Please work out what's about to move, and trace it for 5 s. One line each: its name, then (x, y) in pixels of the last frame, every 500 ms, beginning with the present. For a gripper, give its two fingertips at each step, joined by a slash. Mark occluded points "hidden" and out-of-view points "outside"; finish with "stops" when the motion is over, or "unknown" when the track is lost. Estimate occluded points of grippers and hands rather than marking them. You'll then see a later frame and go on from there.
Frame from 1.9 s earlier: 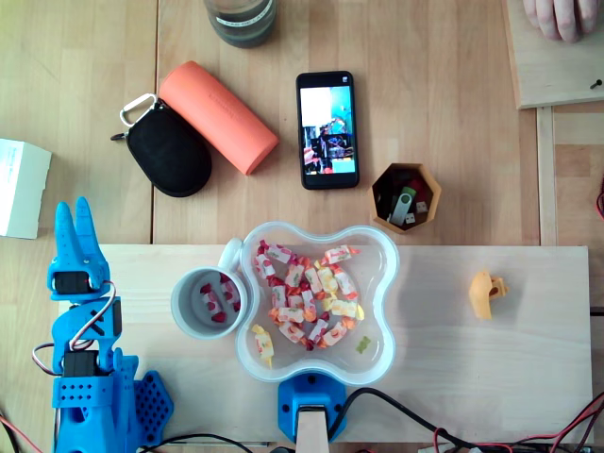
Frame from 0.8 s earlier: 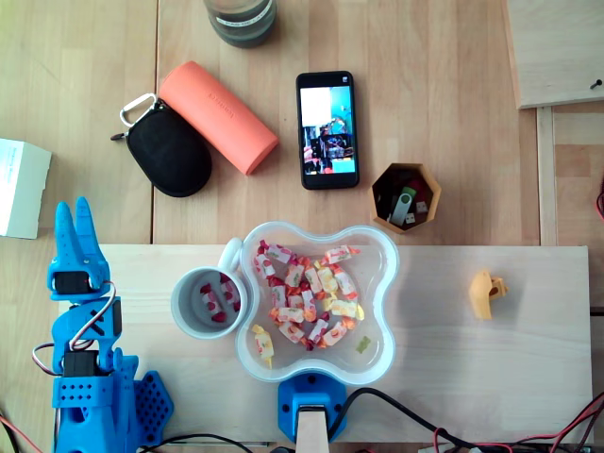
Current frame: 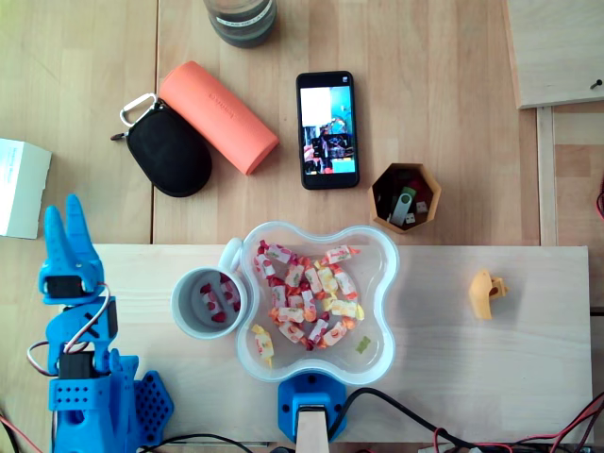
gripper: (71, 193)/(56, 199) (54, 197)/(35, 195) (149, 193)/(169, 179) (237, 265)/(281, 270) (275, 277)/(319, 284) (279, 279)/(322, 276) (283, 296)/(325, 292) (302, 335)/(344, 341) (294, 339)/(333, 355) (296, 340)/(334, 360) (300, 339)/(322, 352)

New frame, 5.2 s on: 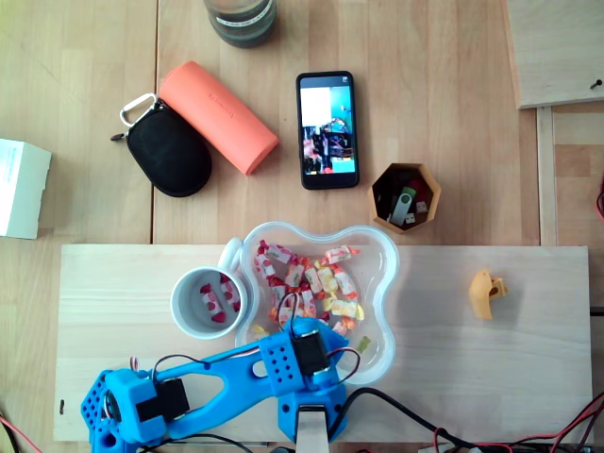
orange wrapped candy: (290, 315) hidden hidden hidden hidden (275, 313) stops
gripper: (310, 333)/(332, 349) (301, 315)/(323, 331) (300, 313)/(323, 329) (307, 311)/(330, 326) (310, 321)/(333, 335) (306, 322)/(327, 334) (306, 322)/(323, 332) (304, 322)/(322, 333) (304, 323)/(329, 338) (303, 323)/(328, 338) (302, 324)/(342, 347)

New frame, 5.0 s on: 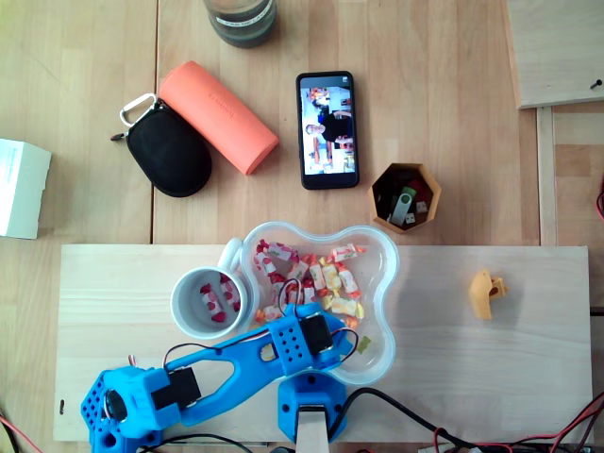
gripper: (302, 324)/(342, 347) (300, 326)/(342, 348) (301, 328)/(343, 352) (308, 326)/(334, 340) (305, 303)/(333, 319) (299, 305)/(325, 321) (297, 303)/(324, 318) (298, 304)/(325, 317) (303, 315)/(329, 329) (298, 316)/(325, 330) (297, 318)/(324, 331)

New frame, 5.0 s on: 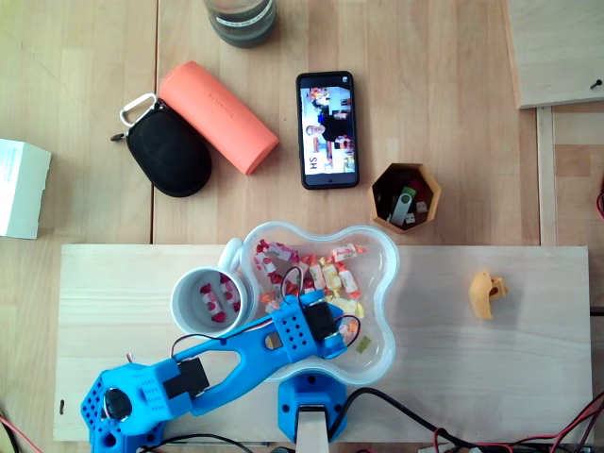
orange wrapped candy: (342, 333) (342, 329) (343, 325) (343, 325) (343, 325) (343, 325) (343, 325) (343, 325) (343, 325) (345, 324) (348, 322)
gripper: (297, 318)/(324, 331) (298, 319)/(315, 327) (303, 325)/(323, 335) (306, 328)/(327, 339) (306, 328)/(327, 340) (301, 337)/(321, 349) (305, 335)/(326, 347) (308, 336)/(328, 348) (319, 332)/(339, 345) (311, 315)/(333, 325) (311, 314)/(333, 323)

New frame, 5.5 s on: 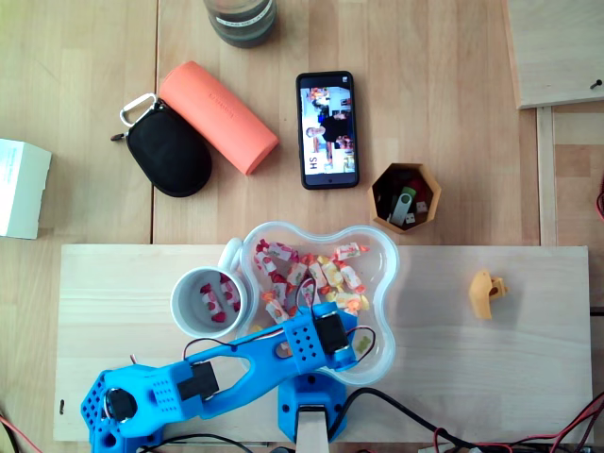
purple wrapped candy: hidden hidden hidden hidden hidden (316, 315) (249, 270) (216, 270) (214, 288) (213, 298) (210, 286)
gripper: (314, 324)/(337, 332) (316, 323)/(339, 331) (313, 324)/(336, 331) (311, 324)/(326, 328) (323, 321)/(331, 323) (310, 288)/(320, 291) (234, 236)/(243, 234) (205, 269)/(214, 267) (211, 290)/(219, 290) stops

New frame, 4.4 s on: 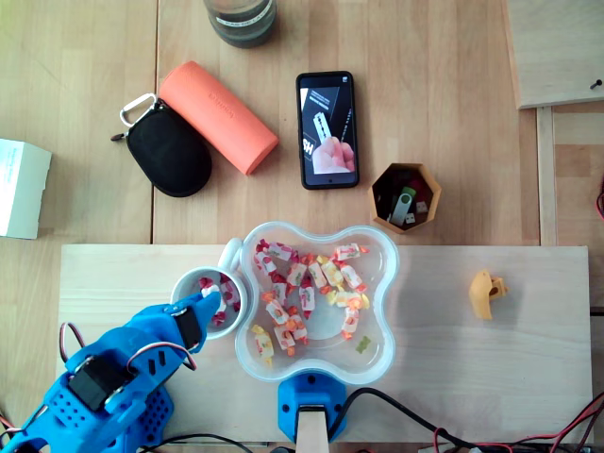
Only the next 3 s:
purple wrapped candy: (213, 300) (210, 288) stops
gripper: (210, 292)/(218, 291) (209, 294)/(222, 293) (209, 291)/(223, 290) (80, 240)/(86, 232) (70, 177)/(60, 174) (64, 201)/(56, 203) (78, 204)/(71, 204)

